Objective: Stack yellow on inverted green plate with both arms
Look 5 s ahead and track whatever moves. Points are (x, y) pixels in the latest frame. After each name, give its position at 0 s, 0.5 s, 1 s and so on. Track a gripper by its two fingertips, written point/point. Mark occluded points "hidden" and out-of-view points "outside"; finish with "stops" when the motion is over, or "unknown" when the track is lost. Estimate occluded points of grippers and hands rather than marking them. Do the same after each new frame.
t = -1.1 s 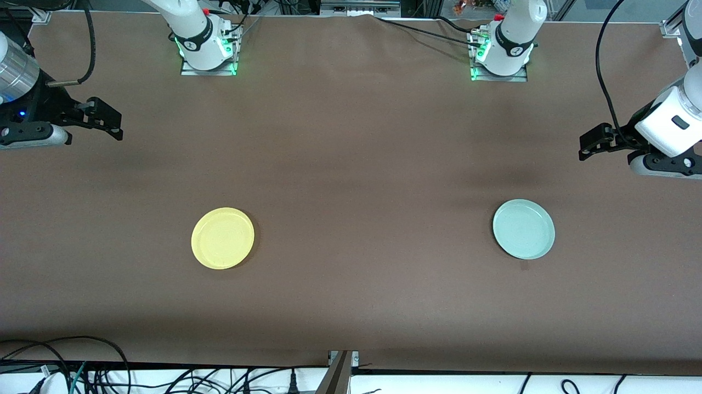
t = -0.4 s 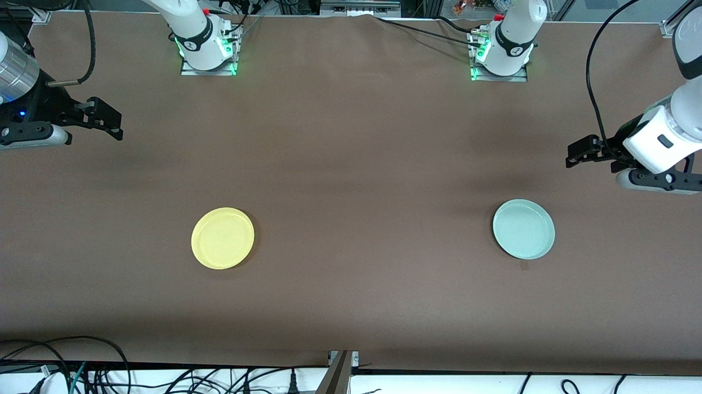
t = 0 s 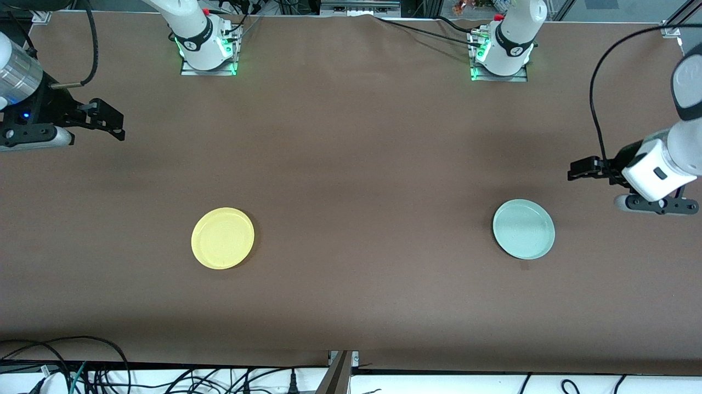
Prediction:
pale green plate: (523, 229) (523, 229) (523, 229) (523, 228) (520, 226) (517, 221) (512, 218) (487, 217) (443, 211) (427, 204) (413, 198)
robot's left gripper: (570, 176)/(608, 180) (562, 214)/(594, 226) (542, 231)/(569, 249) (528, 231)/(551, 248) (536, 239)/(544, 244) (549, 239)/(550, 240) (537, 242)/(538, 243) (499, 237)/(499, 238) (441, 213)/(441, 213) (428, 206)/(429, 206) (391, 195)/(406, 200)
robot's right gripper: (75, 142)/(121, 138) (132, 185)/(168, 181) (169, 221)/(200, 218) (176, 240)/(202, 238) (187, 241)/(200, 240) (194, 240)/(196, 240) (194, 239)/(198, 239) (195, 240)/(197, 240) (191, 240)/(192, 240) (186, 236)/(187, 236) (188, 235)/(189, 235)

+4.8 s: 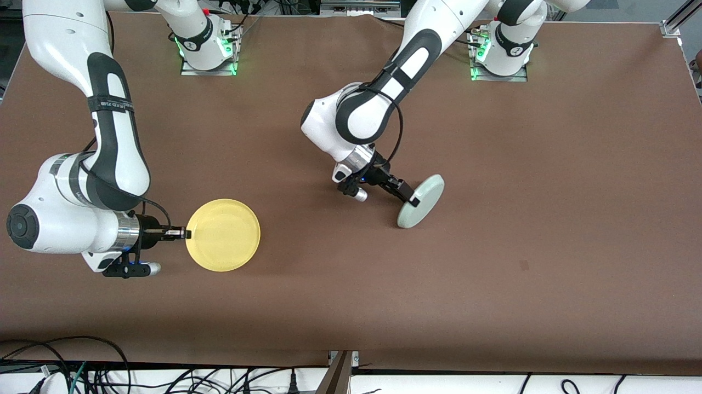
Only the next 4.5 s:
yellow plate: (223, 235) (224, 234) (241, 232) (291, 227) (357, 209) (395, 187) stops
pale green plate: (421, 201) (397, 193) hidden (398, 188) stops
robot's left gripper: (410, 200)/(418, 203) (360, 190)/(386, 197) (372, 214)/(403, 217) (456, 236)/(498, 237) (556, 207)/(601, 210) (581, 150)/(627, 152) (585, 148)/(630, 150) (583, 152)/(626, 153) (576, 149)/(620, 152) (573, 146)/(617, 150)
robot's right gripper: (188, 235)/(189, 235) (189, 235)/(190, 235) (201, 233)/(202, 233) (248, 229)/(249, 229) (328, 199)/(329, 200) (371, 175)/(371, 175) (370, 174)/(372, 175) (354, 178)/(375, 184) (272, 187)/(304, 197) (175, 163)/(210, 171)

